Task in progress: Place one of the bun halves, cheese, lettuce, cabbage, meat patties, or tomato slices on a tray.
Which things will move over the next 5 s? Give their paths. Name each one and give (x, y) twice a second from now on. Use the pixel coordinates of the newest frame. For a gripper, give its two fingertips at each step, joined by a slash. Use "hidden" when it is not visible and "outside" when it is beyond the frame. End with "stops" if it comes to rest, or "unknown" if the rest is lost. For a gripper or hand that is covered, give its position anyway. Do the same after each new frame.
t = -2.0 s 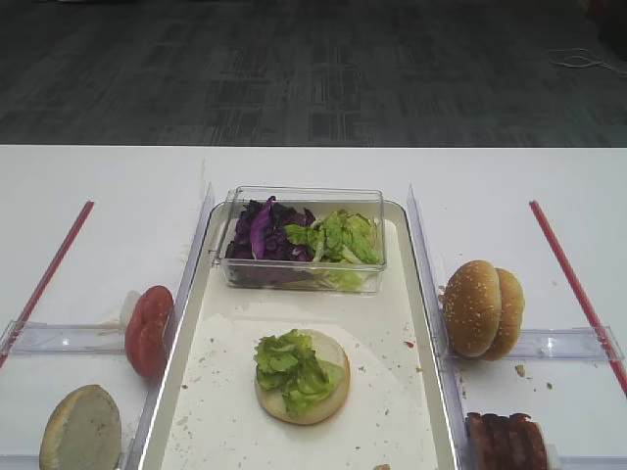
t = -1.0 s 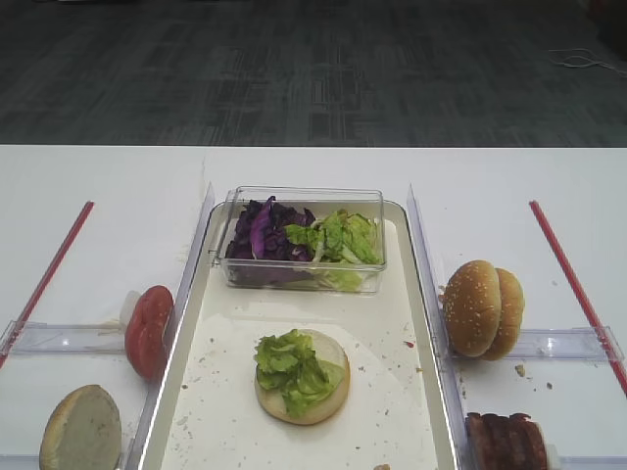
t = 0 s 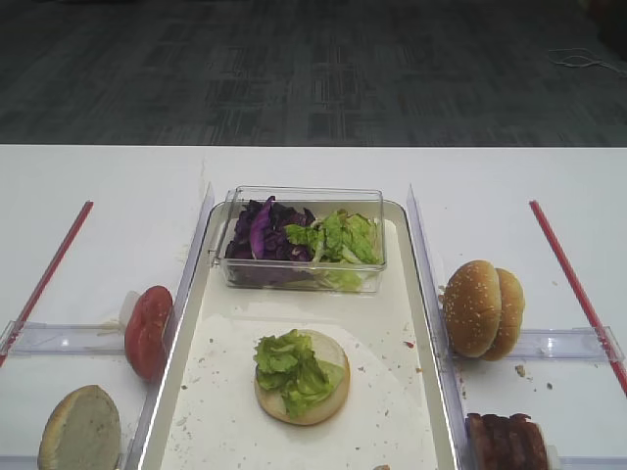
robot's left gripper: outside outside outside/(7, 293) (61, 280)/(123, 286) (134, 286)/(196, 294) (154, 312)/(214, 317) (153, 308)/(213, 313) (152, 321)/(211, 327) (161, 324)/(198, 328) (165, 326)/(179, 328) (166, 325)/(175, 327)

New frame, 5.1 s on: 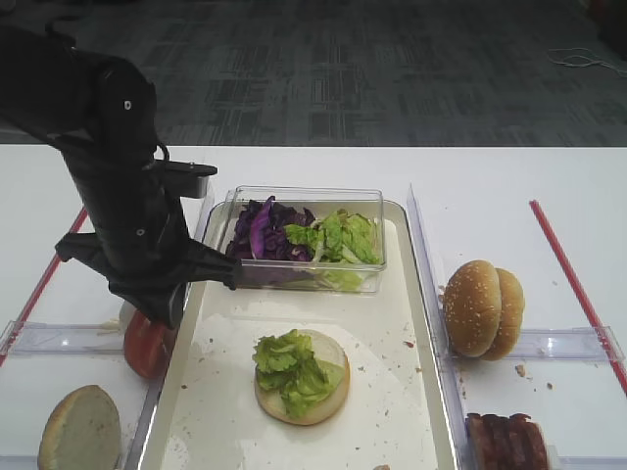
red tomato slice: (156, 329) (161, 303) (233, 301) (286, 305) (290, 325) (295, 345) (297, 360) (294, 361) (288, 369) stops
robot's left gripper: (166, 320)/(175, 321) (161, 291)/(170, 292) (188, 295)/(197, 296) (314, 274)/(322, 272) (304, 281)/(311, 279) (311, 324)/(317, 322) (302, 348)/(308, 346) (294, 348)/(316, 339) (278, 352)/(323, 337) (262, 349)/(309, 334) (255, 337)/(300, 322)

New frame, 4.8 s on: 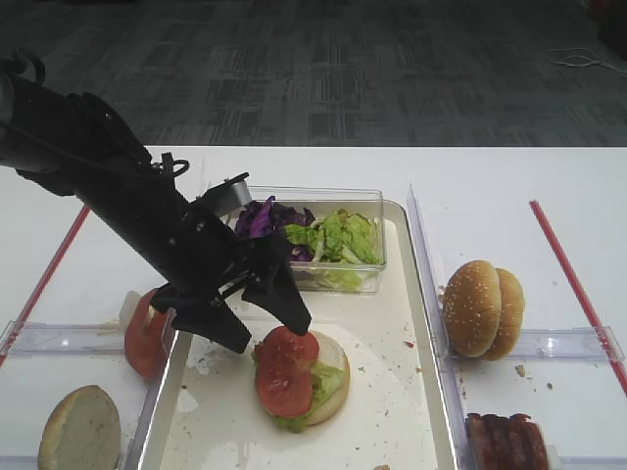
robot's left gripper: (254, 345)/(300, 330) (264, 280)/(310, 265) (238, 232)/(287, 221) (88, 250)/(146, 265) (34, 247)/(98, 254) outside outside outside outside stops

